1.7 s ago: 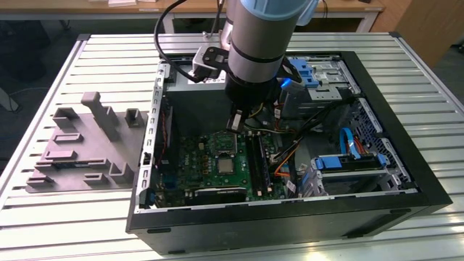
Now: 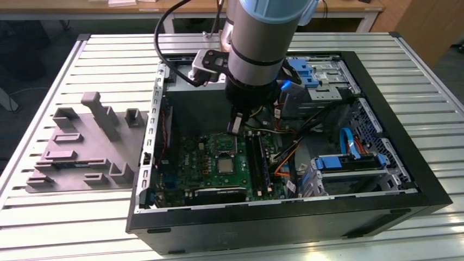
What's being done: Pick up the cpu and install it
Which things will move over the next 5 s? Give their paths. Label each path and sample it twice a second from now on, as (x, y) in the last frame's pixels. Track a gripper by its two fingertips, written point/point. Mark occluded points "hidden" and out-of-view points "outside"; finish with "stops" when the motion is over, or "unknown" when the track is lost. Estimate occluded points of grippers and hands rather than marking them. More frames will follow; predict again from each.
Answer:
metal CPU socket cover: (224, 144) (224, 144) (225, 145) (225, 146) (225, 147) (225, 148) (225, 152) (225, 159) (225, 167) stops
gripper: (239, 133)/(239, 133) (239, 134)/(239, 134) (239, 135)/(239, 136) (239, 137)/(239, 137) (239, 138)/(239, 138) (239, 139)/(239, 139) (239, 140)/(239, 140) (239, 141)/(239, 141) (239, 143)/(239, 143) stops

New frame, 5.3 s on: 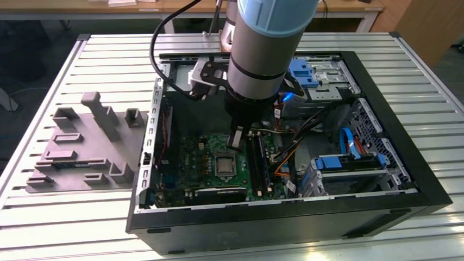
gripper: (239, 145)/(239, 145) (239, 145)/(239, 145) (239, 145)/(239, 145) (245, 144)/(245, 144) (251, 142)/(250, 142) (251, 139)/(251, 139) (251, 134)/(251, 135) (251, 133)/(250, 133) (249, 132)/(249, 132) (247, 132)/(247, 132) (245, 133)/(245, 133)

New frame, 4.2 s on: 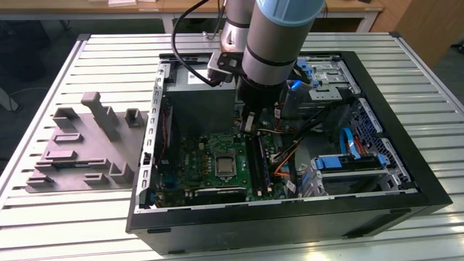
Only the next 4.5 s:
gripper: (248, 132)/(248, 132) (246, 132)/(246, 133) (245, 133)/(245, 133) (245, 135)/(245, 135) (245, 138)/(245, 138) (245, 139)/(244, 139) (245, 139)/(244, 139) (244, 139)/(244, 139) (244, 142)/(244, 142) (245, 146)/(245, 146)

